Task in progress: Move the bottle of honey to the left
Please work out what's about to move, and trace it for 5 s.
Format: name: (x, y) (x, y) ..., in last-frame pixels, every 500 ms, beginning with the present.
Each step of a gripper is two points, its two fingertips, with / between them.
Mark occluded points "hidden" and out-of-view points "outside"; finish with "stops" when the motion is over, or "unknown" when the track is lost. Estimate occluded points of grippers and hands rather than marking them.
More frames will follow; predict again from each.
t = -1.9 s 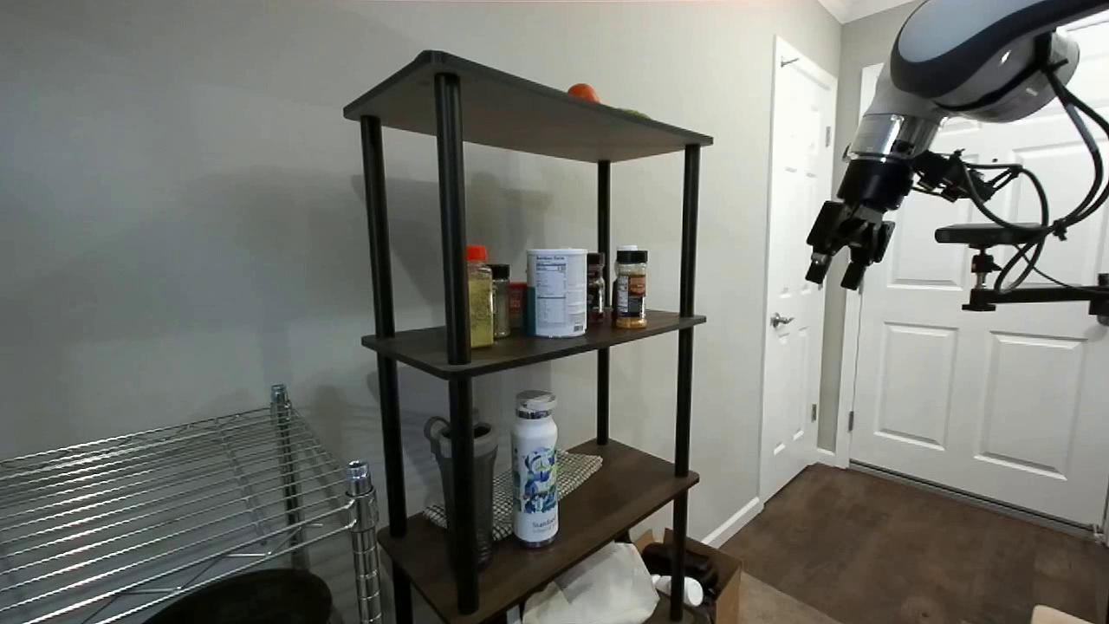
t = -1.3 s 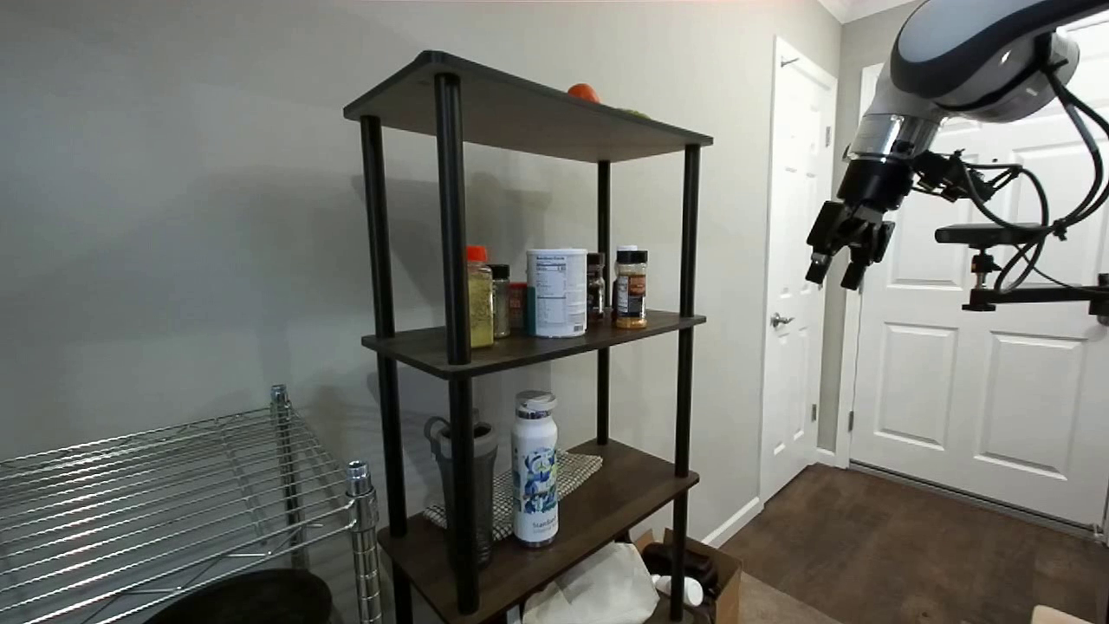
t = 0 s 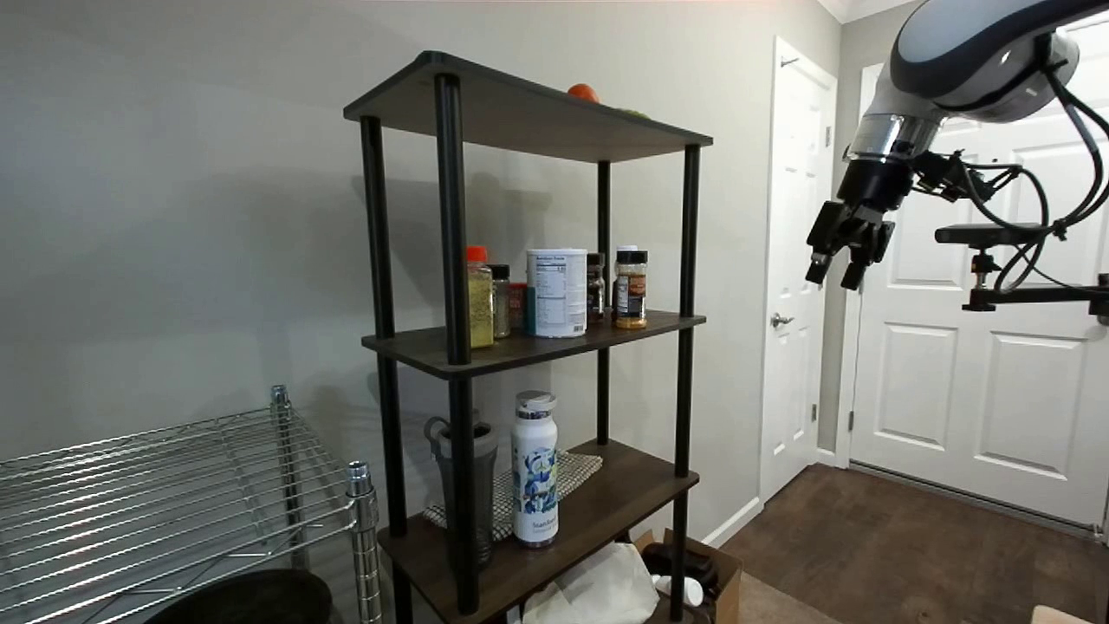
gripper: (848, 289)/(815, 284) (848, 289)/(815, 284) (848, 289)/(815, 284) (848, 289)/(815, 284) (848, 289)/(815, 284) (849, 289)/(815, 283) (777, 292)/(742, 284) (693, 287)/(660, 280) (684, 271)/(653, 266) (691, 269)/(662, 265) (675, 263)/(646, 258)

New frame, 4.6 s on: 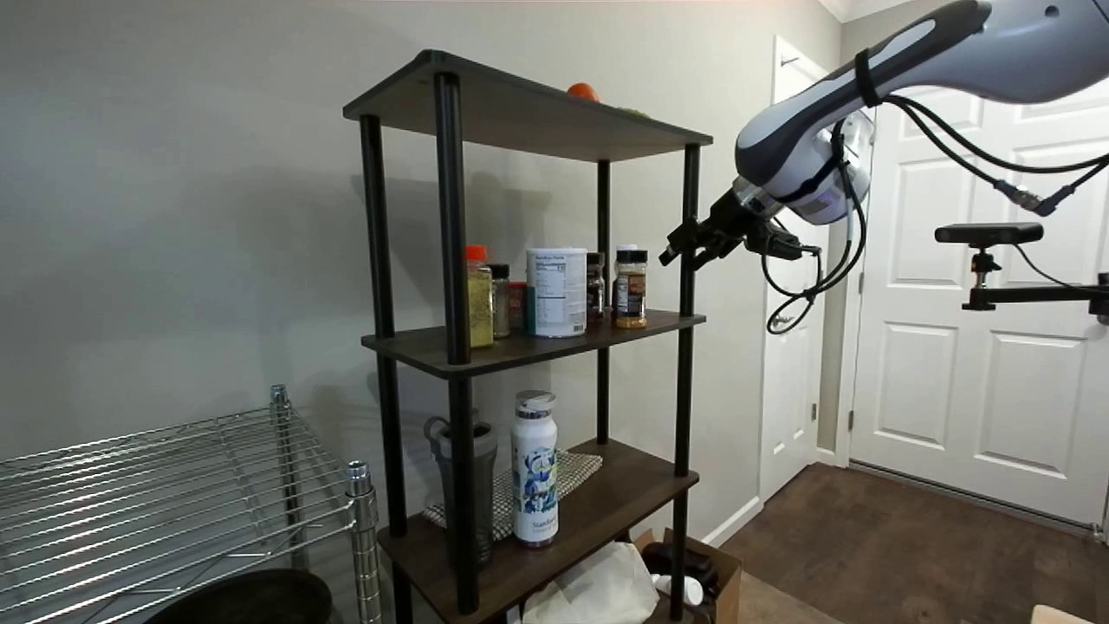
honey bottle: (627, 284) (627, 284) (627, 284) (627, 284) (627, 284) (626, 284) (628, 284) (636, 284) (643, 284) (665, 286) (693, 286)
gripper: (692, 268)/(663, 263) (670, 263)/(640, 258) (658, 262)/(627, 256) (654, 258)/(623, 250) (642, 262)/(611, 253) (638, 262)/(608, 254) (630, 264)/(613, 260) (639, 260)/(624, 258) (639, 260)/(625, 258) (657, 261)/(644, 260) (680, 261)/(669, 261)

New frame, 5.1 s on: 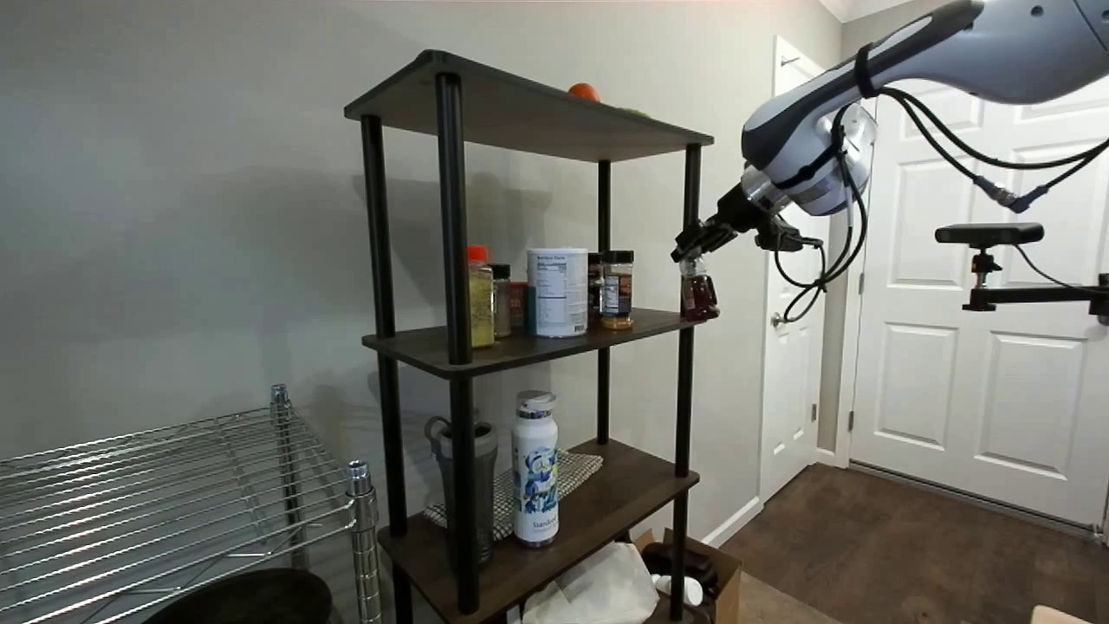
honey bottle: (697, 286) (727, 303) (732, 322) (713, 327) (666, 318) (616, 306) (566, 268) (543, 236) (547, 243) (549, 270) (547, 297)
gripper: (683, 261)/(672, 261) (705, 275)/(697, 275) (700, 294)/(694, 293) (675, 298)/(672, 298) (630, 284)/(626, 285) (588, 276)/(579, 274) (550, 228)/(536, 220) (533, 191)/(518, 181) (542, 205)/(528, 199) (537, 230)/(524, 227) (533, 258)/(521, 258)

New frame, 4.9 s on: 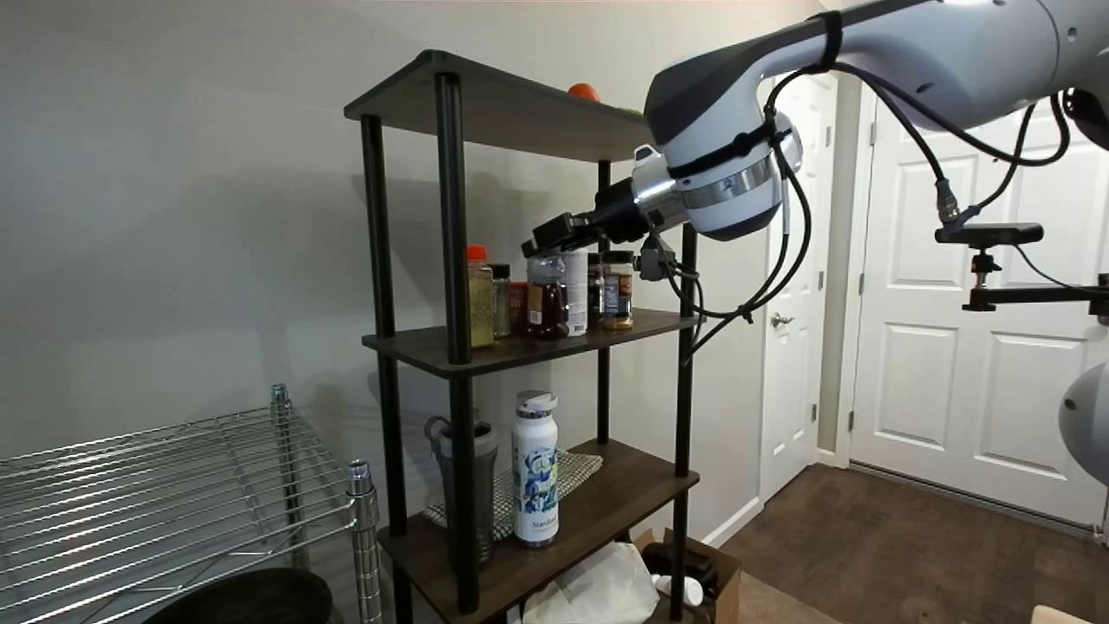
gripper: (533, 253)/(521, 252) (536, 259)/(524, 260) (540, 260)/(528, 261) (533, 260)/(521, 261) (543, 253)/(520, 254) (555, 251)/(529, 252) stops

